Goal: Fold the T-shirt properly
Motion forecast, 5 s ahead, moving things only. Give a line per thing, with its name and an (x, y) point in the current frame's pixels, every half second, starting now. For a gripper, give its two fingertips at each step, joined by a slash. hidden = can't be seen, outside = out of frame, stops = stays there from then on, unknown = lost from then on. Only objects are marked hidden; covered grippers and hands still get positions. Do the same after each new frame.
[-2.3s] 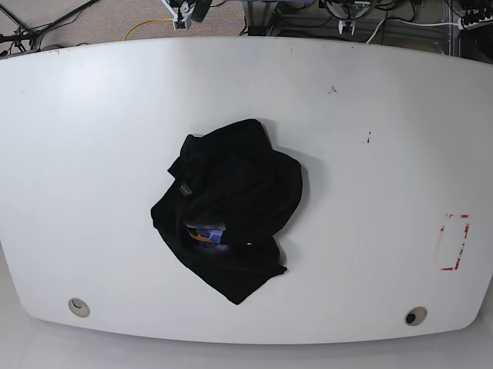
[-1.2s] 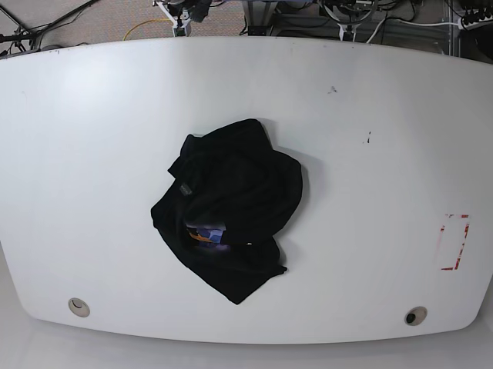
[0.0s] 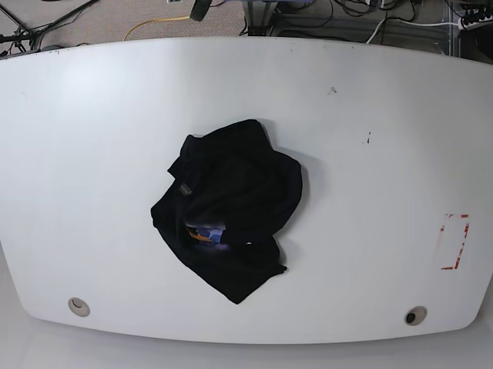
robot's left gripper: outside outside (391, 5)/outside (391, 33)/(364, 26) (396, 69)/(360, 61) (403, 101)/(363, 91) (408, 106)/(368, 94) stops
robot's right gripper: outside outside outside (169, 36)/(155, 38) (176, 92)/(153, 95) (223, 147)/(196, 153) (220, 166)/(195, 169) (198, 160)/(174, 160) (211, 162)/(188, 160) (210, 173)/(195, 172) (201, 184)/(199, 184)

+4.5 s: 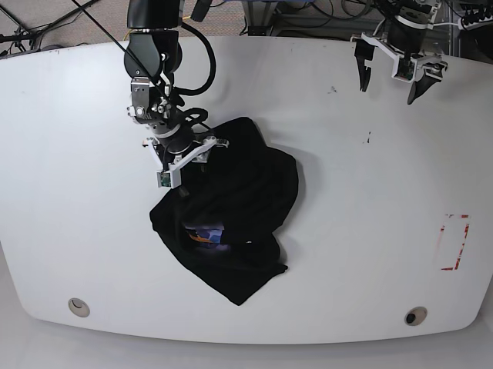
black printed T-shirt: (226, 207) (225, 208) (229, 205) (233, 205) (234, 219) (233, 230) (233, 233) (231, 236) (233, 243) (251, 251) (260, 291)
robot's left gripper: (407, 105)/(367, 94) (404, 106)/(364, 95) (355, 120)/(316, 104) (321, 122)/(283, 106) (294, 128)/(257, 111) (280, 135)/(244, 120) (260, 145)/(225, 128) (243, 147)/(241, 146) (296, 153)/(295, 152) (365, 191)/(364, 190) (418, 247)/(416, 247)
robot's right gripper: (210, 173)/(195, 172) (201, 184)/(199, 184) (213, 234)/(211, 234) (218, 289)/(216, 290) (214, 335)/(212, 336) (210, 363)/(208, 364) (208, 367)/(205, 367) (200, 362)/(198, 363) (164, 367)/outside outside outside

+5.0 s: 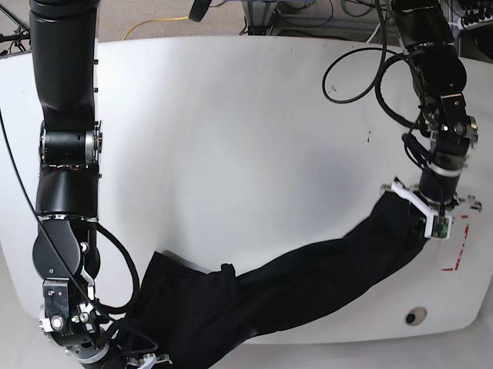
black printed T-shirt: (260, 291) (273, 254) (286, 217) (294, 192) (300, 173) (302, 164) (302, 161) stops
robot's left gripper: (418, 247)/(416, 247) (425, 257)/(424, 257) (424, 210)/(423, 209) (437, 173)/(436, 172) (440, 150)/(438, 149) (440, 135)/(438, 135) (455, 137)/(428, 125) (480, 132)/(450, 124) (465, 89)/(436, 82) (438, 86)/(410, 77) (410, 87)/(400, 84)
robot's right gripper: outside (133, 365)/(131, 365) (130, 287)/(128, 287) (130, 221)/(128, 221) (129, 173)/(127, 173) (136, 151)/(135, 151) (142, 140)/(140, 140) stops

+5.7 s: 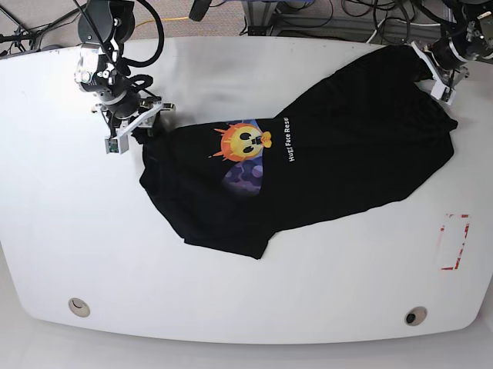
black printed T-shirt: (303, 159) (311, 157) (314, 155) (314, 155) (311, 154) (300, 157) (288, 166) (287, 195) (293, 242) (285, 297) (289, 320)
robot's left gripper: (410, 78)/(410, 78) (425, 80)/(424, 80) (436, 85)/(435, 84) (436, 85)/(435, 84) (435, 84)/(435, 84) (459, 122)/(458, 122) (488, 180)/(487, 180) (477, 234)/(476, 234) (481, 288)/(480, 288) outside outside
robot's right gripper: (156, 138)/(143, 138) (162, 137)/(134, 134) (159, 121)/(134, 122) (165, 115)/(149, 115) (158, 119)/(157, 119) (149, 132)/(147, 132) (130, 169)/(128, 169) (114, 222)/(113, 222) (106, 288)/(104, 288) (85, 353)/(84, 354) outside

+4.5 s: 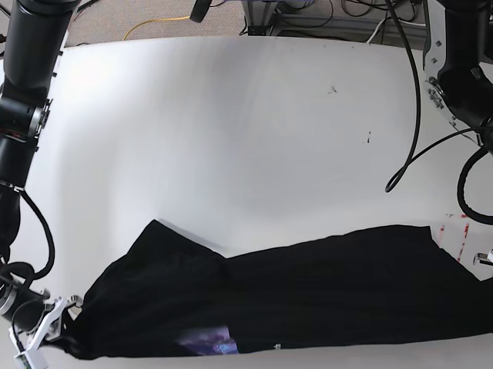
black printed T-shirt: (285, 297) (289, 320) (267, 261) (260, 213) (262, 175) (265, 144) (267, 135) stops
robot's left gripper: outside outside (463, 294)/(462, 294) (445, 227)/(444, 227) (438, 141)/(437, 140) (436, 88)/(435, 87) (438, 79)/(427, 72) (455, 114)/(427, 99) (482, 152)/(452, 142) (489, 155)/(458, 146) (490, 169)/(460, 161)
robot's right gripper: (85, 353)/(84, 354) outside (70, 294)/(69, 295) (86, 214)/(85, 215) (105, 141)/(104, 141) (114, 102)/(113, 102) (128, 98)/(100, 104) (120, 157)/(89, 156) (131, 193)/(107, 186) (135, 206)/(112, 198) (161, 206)/(138, 200)

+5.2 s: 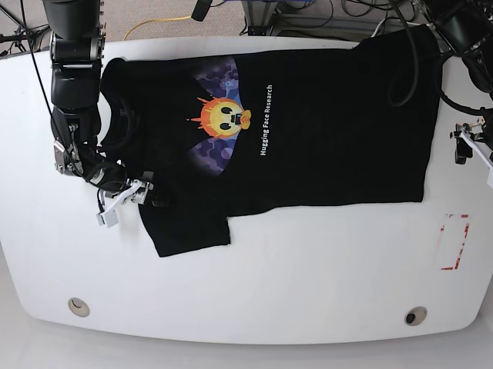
black printed T-shirt: (267, 134) (267, 134) (267, 134) (267, 134) (267, 134) (271, 146) (277, 189) (274, 285) (267, 288) (260, 266) (253, 227)
robot's left gripper: (488, 170)/(460, 166) (475, 184)/(448, 186) (436, 184)/(409, 185) (423, 192)/(397, 194) (395, 193)/(393, 193) (412, 207)/(411, 207) (432, 258)/(430, 258) (465, 330)/(463, 330) outside (445, 297)/(443, 296) (425, 204)/(423, 204)
robot's right gripper: (166, 206)/(144, 201) (156, 195)/(155, 195) (158, 195)/(156, 195) (158, 195)/(157, 195) (158, 196)/(157, 196) (155, 216)/(154, 217) (131, 265)/(130, 265) (95, 352)/(93, 352) outside (83, 288)/(81, 288) (110, 191)/(109, 191)

